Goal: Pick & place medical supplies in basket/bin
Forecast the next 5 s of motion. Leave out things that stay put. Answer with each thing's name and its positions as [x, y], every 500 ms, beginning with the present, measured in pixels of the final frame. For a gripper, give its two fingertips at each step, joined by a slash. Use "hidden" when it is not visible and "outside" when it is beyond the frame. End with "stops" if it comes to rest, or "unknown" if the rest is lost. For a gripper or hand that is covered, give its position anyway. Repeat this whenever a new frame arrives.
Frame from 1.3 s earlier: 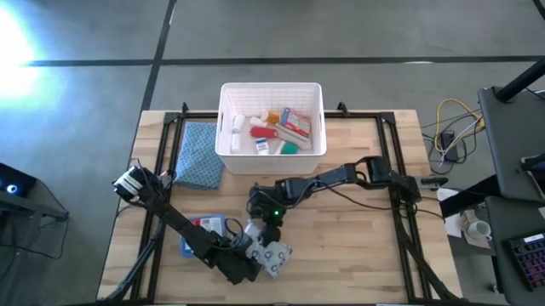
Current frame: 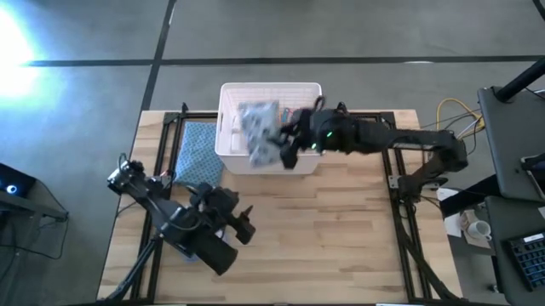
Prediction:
grey patterned pouch: [260, 133] [273, 130] [286, 127] [296, 124] stops
blue first aid kit box: [203, 235] [203, 235] [203, 235] [203, 236] [205, 240] [206, 244] [207, 243] [207, 243] [208, 241] [216, 235] [233, 237]
robot's left gripper: [239, 194]/[252, 205] [224, 194]/[236, 204] [203, 209]/[214, 215] [201, 216]/[211, 217] [223, 223]/[231, 225] [195, 223]/[208, 228] [186, 256]/[201, 258] [194, 251]/[208, 256] [173, 252]/[187, 256] [180, 239]/[193, 243] [209, 236]/[221, 240]
robot's right gripper: [268, 142]/[272, 135] [293, 120]/[303, 111] [259, 148]/[266, 128] [256, 187]/[262, 167] [252, 201]/[258, 182] [251, 202]/[256, 182] [260, 208]/[263, 188] [260, 208]/[263, 188] [259, 208]/[263, 188] [259, 207]/[264, 188] [264, 226]/[274, 214]

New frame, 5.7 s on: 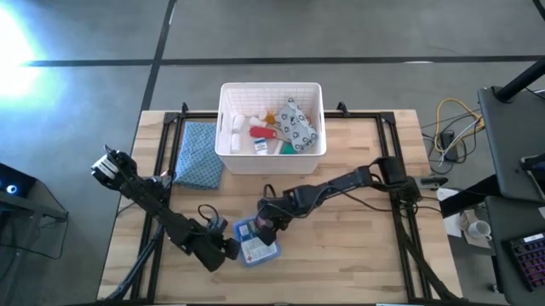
blue first aid kit box: [256, 241] [255, 243] [253, 245] [250, 245] [252, 248] [254, 251] [255, 252] [254, 253] [252, 264] [251, 270] [252, 271]
robot's left gripper: [228, 242]/[239, 246] [230, 246]/[240, 251] [234, 245]/[244, 249] [228, 243]/[237, 246] [224, 241]/[234, 244] [228, 245]/[236, 247] [233, 246]/[241, 248] [236, 242]/[243, 243] [239, 230]/[247, 231] [235, 231]/[243, 233] [225, 259]/[232, 264]
robot's right gripper: [263, 241]/[273, 230] [263, 242]/[272, 231] [260, 242]/[269, 232] [257, 245]/[265, 235] [255, 242]/[263, 232] [259, 236]/[269, 228] [259, 240]/[268, 232] [259, 245]/[266, 235] [260, 250]/[265, 244] [254, 242]/[259, 236] [278, 254]/[280, 244]

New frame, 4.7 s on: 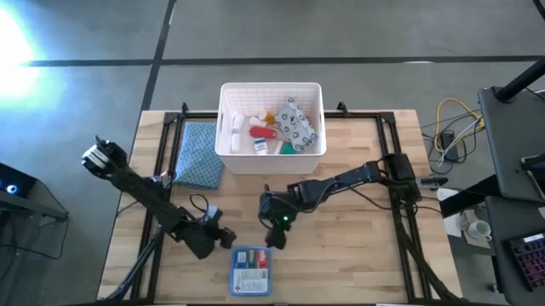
blue first aid kit box: [251, 270] [252, 272] [258, 273] [263, 266] [266, 255] [273, 251] [275, 250] [274, 251] [271, 253] stops
robot's left gripper: [229, 234]/[237, 237] [229, 275]/[236, 280] [238, 278]/[245, 285] [245, 266]/[252, 271] [248, 259]/[256, 264] [250, 254]/[258, 260] [254, 246]/[262, 252] [252, 249]/[260, 255] [242, 253]/[251, 258] [247, 254]/[254, 260] [248, 254]/[255, 259]
robot's right gripper: [267, 247]/[270, 238] [278, 255]/[280, 245] [276, 264]/[279, 255] [278, 259]/[281, 249] [266, 237]/[270, 228] [261, 232]/[266, 222] [288, 229]/[294, 219] [287, 248]/[294, 241] [288, 252]/[295, 248] [279, 253]/[287, 247] [265, 249]/[272, 243]

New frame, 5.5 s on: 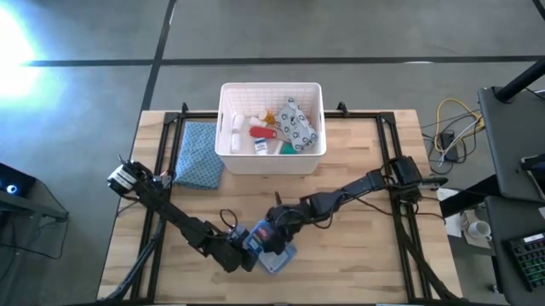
blue first aid kit box: [269, 247] [271, 243] [268, 146] [267, 127] [260, 134] stops
robot's left gripper: [249, 252]/[257, 257] [246, 248]/[253, 254] [239, 250]/[244, 257] [240, 248]/[245, 254] [240, 248]/[245, 254] [245, 245]/[249, 252] [246, 229]/[244, 240] [256, 212]/[250, 222] [231, 196]/[223, 205] [214, 192]/[207, 201] [210, 187]/[203, 198]
robot's right gripper: [264, 253]/[270, 245] [267, 247]/[270, 242] [263, 156]/[267, 152] [262, 119]/[271, 117] [261, 111]/[271, 99] [276, 124]/[283, 107] [287, 171]/[287, 151] [273, 223]/[266, 201] [287, 216]/[281, 195] [320, 201]/[315, 184] [330, 206]/[322, 189]

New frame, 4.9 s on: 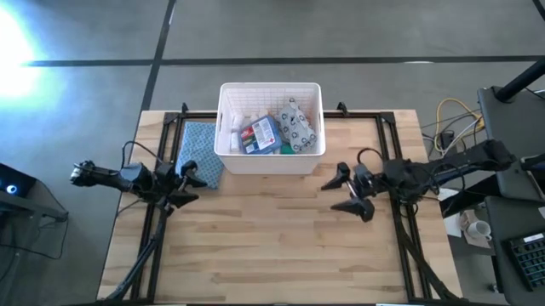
robot's left gripper: [210, 188]/[204, 198] [215, 183]/[210, 192] [224, 188]/[218, 198] [223, 181]/[216, 190] [222, 179]/[216, 188] [220, 178]/[214, 187] [221, 178]/[216, 188] [221, 178]/[216, 187] [220, 178]/[214, 187] [203, 172]/[196, 183] [199, 172]/[192, 183]
robot's right gripper: [330, 209]/[321, 191] [347, 201]/[336, 184] [351, 200]/[340, 184] [351, 200]/[340, 185] [351, 201]/[339, 185] [358, 200]/[346, 184] [358, 200]/[346, 184] [354, 199]/[344, 181] [354, 199]/[344, 181] [365, 194]/[354, 176] [363, 192]/[352, 175]

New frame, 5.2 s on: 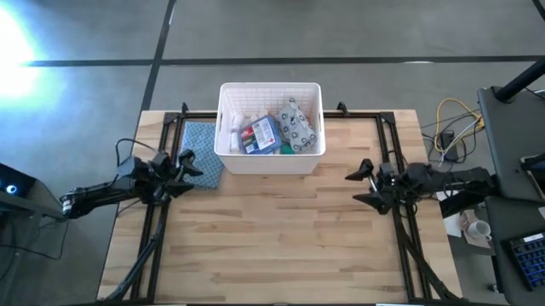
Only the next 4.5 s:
robot's left gripper: [204, 174]/[197, 185] [214, 189]/[209, 198] [214, 191]/[208, 200] [215, 191]/[210, 200] [218, 194]/[214, 202] [220, 196]/[217, 204] stops

